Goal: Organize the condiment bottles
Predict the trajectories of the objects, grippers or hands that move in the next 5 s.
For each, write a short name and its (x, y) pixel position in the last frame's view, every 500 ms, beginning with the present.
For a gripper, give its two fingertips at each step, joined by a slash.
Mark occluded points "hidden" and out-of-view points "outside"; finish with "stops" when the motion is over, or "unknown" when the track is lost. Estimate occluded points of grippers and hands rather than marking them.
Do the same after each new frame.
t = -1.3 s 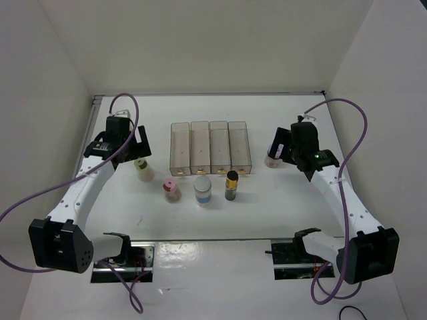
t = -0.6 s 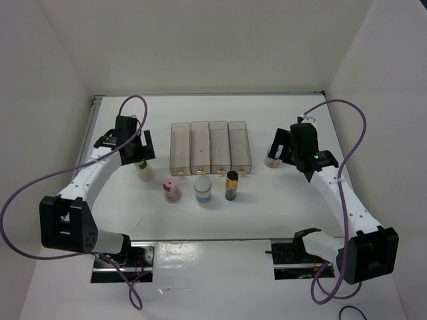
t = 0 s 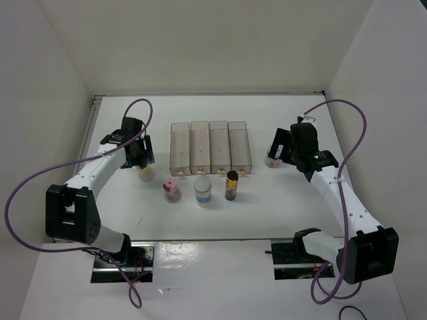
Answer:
yellow-capped spice bottle: (143, 169) (148, 153) (152, 136) (157, 122) (174, 133) (178, 137) (180, 141) stops
robot's left gripper: (132, 166)/(150, 162) (135, 166)/(146, 164) (131, 146)/(144, 143) (148, 119)/(161, 118) (166, 128)/(178, 128) (170, 132)/(182, 132) (173, 135)/(184, 136) (170, 133)/(187, 135) (155, 132)/(178, 132) (150, 173)/(173, 174) (159, 180)/(181, 183)

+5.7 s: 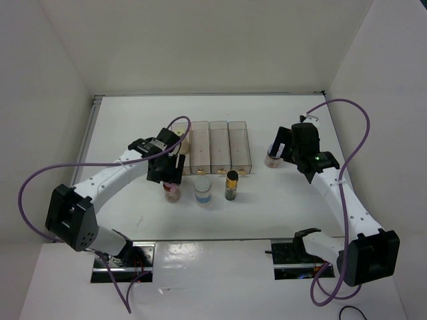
pink-capped spice bottle: (171, 190) (171, 190) (172, 181) (181, 145) (181, 149) (177, 147) (179, 151) (179, 157) (180, 158) (180, 158) hidden
robot's left gripper: (160, 182)/(178, 184) (163, 184)/(176, 185) (164, 176)/(177, 177) (173, 140)/(186, 142) (173, 141)/(186, 143) (169, 142)/(181, 143) (172, 146)/(184, 147) (173, 152)/(185, 153) (170, 144)/(190, 147) (180, 150)/(199, 159) (191, 174)/(209, 187)

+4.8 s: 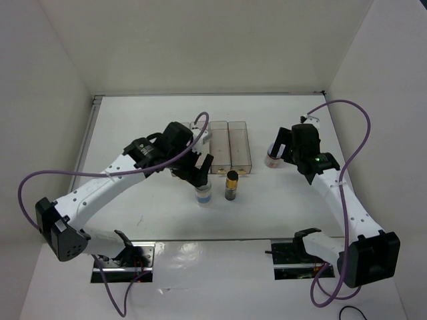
blue-labelled jar with silver lid: (203, 191) (203, 191) (203, 191) (203, 191) (209, 160) (209, 139) (203, 136) (201, 136) (200, 139) (199, 144) (199, 145)
robot's left gripper: (188, 171)/(206, 183) (190, 174)/(210, 186) (192, 176)/(211, 187) (197, 182)/(210, 191) (200, 164)/(214, 172) (204, 129)/(220, 136) (189, 126)/(204, 131) (195, 127)/(210, 131) (193, 131)/(207, 135) (192, 137)/(206, 141) (191, 135)/(209, 140)

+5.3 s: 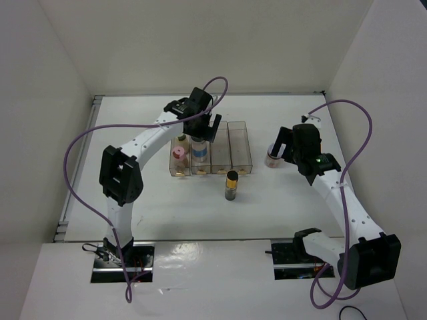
black and gold pepper grinder: (231, 185) (231, 185) (231, 185) (231, 185) (231, 185) (231, 185) (230, 186) (230, 168) (228, 139) (223, 133) (222, 130)
robot's left gripper: (192, 134)/(211, 140) (203, 128)/(222, 141) (222, 164)/(237, 181) (224, 166)/(238, 183) (224, 171)/(238, 187) (227, 172)/(239, 186) (232, 174)/(238, 182) (233, 163)/(240, 171) (224, 117)/(234, 124) (221, 118)/(231, 123) (221, 117)/(230, 121)
robot's right gripper: (275, 148)/(298, 155) (276, 148)/(298, 155) (277, 147)/(299, 154) (278, 146)/(301, 154) stops

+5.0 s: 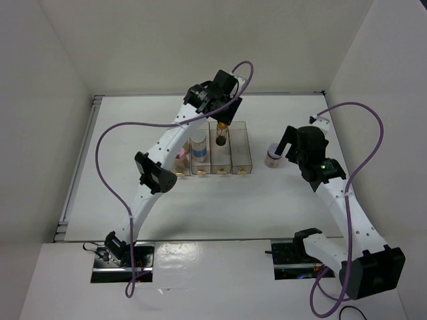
black and gold pepper grinder: (222, 129) (218, 131) (220, 134) (222, 136) stops
robot's left gripper: (220, 117)/(230, 121) (216, 119)/(226, 123) (219, 125)/(228, 129) (220, 125)/(229, 129) (221, 127)/(230, 131) (218, 125)/(231, 131) (214, 120)/(232, 128) (187, 81)/(213, 90) (154, 104)/(182, 112) (141, 128)/(167, 134) (141, 139)/(167, 144)
robot's right gripper: (281, 146)/(303, 154) (281, 146)/(303, 154) (280, 146)/(303, 155) (280, 147)/(302, 155) (280, 147)/(302, 155) (279, 147)/(302, 156) (278, 149)/(300, 157) (273, 146)/(295, 154) (268, 148)/(289, 154) (266, 151)/(287, 157) (267, 152)/(284, 157)

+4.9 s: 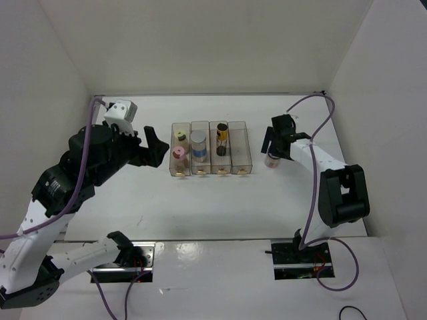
short white-lidded sauce jar: (274, 156) (274, 156) (273, 152) (259, 133) (247, 137) (244, 146) (241, 151) (239, 155) stops
robot's left gripper: (142, 139)/(168, 144) (141, 139)/(167, 144) (144, 142)/(169, 147) (143, 143)/(168, 148) (147, 151)/(172, 153) (148, 150)/(172, 152) (148, 150)/(172, 152) (146, 150)/(171, 152) (146, 152)/(170, 154) stops
robot's right gripper: (267, 151)/(285, 156) (268, 153)/(283, 157) (269, 148)/(285, 151) (253, 128)/(269, 130) (241, 135)/(258, 136) (239, 145)/(255, 145) (235, 150)/(250, 150) (232, 153)/(247, 153) (232, 156)/(248, 156) (231, 155)/(250, 156) (230, 149)/(251, 150)

